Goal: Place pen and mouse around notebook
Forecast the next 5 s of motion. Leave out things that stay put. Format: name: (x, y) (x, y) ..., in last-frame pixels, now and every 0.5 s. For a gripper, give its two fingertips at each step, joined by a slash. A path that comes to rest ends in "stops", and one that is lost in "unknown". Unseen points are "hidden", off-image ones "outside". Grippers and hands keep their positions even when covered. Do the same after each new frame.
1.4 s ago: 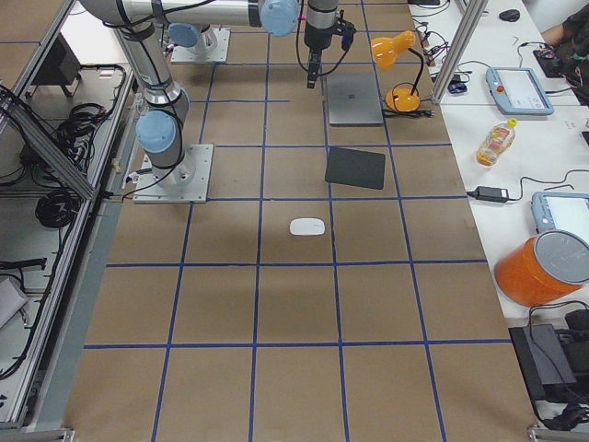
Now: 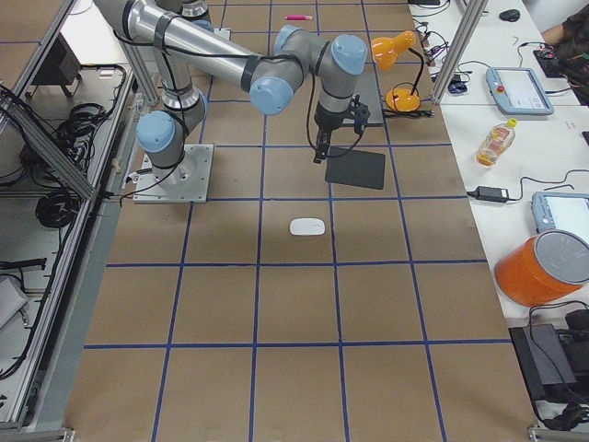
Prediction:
white computer mouse: (307, 227) (307, 227) (307, 227) (307, 227) (307, 227) (307, 227) (307, 227) (310, 225) (323, 212) (337, 199) (347, 188)
pink pen: (298, 18) (298, 18) (298, 18) (298, 18) (298, 18) (297, 19) (296, 19) (294, 22) (294, 44) (293, 66) (293, 78)
right gripper: (317, 163)/(319, 157) (322, 210)/(324, 203) (320, 223)/(323, 214) (318, 232)/(321, 221) (316, 240)/(319, 226) (314, 240)/(317, 226) (313, 240)/(316, 226) (315, 236)/(318, 223) (328, 223)/(330, 210) (340, 209)/(343, 197) (349, 197)/(352, 185)
left gripper: outside outside outside outside (302, 22)/(302, 16) (301, 22)/(301, 17) (300, 22)/(299, 17) (299, 24)/(297, 20) (298, 44)/(295, 41) (298, 64)/(293, 62) (301, 72)/(293, 70)

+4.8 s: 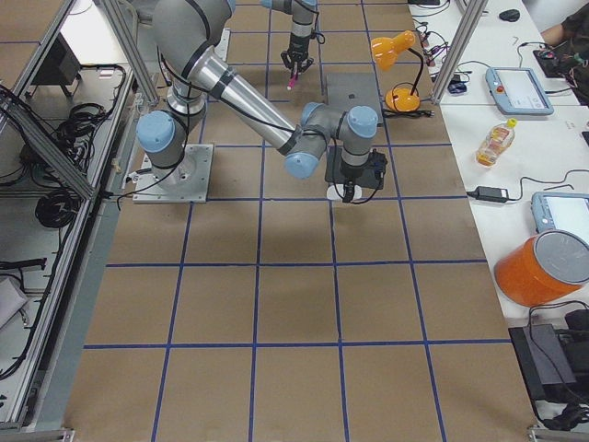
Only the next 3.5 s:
white computer mouse: (344, 192) (349, 183) (355, 173) (360, 163) stops
pink pen: (293, 78) hidden hidden hidden hidden (306, 96) stops
right gripper: (347, 202)/(350, 190) (352, 191)/(355, 179) (358, 181)/(361, 169) (364, 170)/(366, 158) (364, 166)/(366, 156) (340, 132)/(343, 123) (323, 112)/(326, 104) (309, 95)/(311, 89)
left gripper: (297, 75)/(292, 74) (305, 69)/(295, 66) (313, 64)/(298, 59) (321, 58)/(302, 52) (308, 23)/(294, 13) outside outside outside

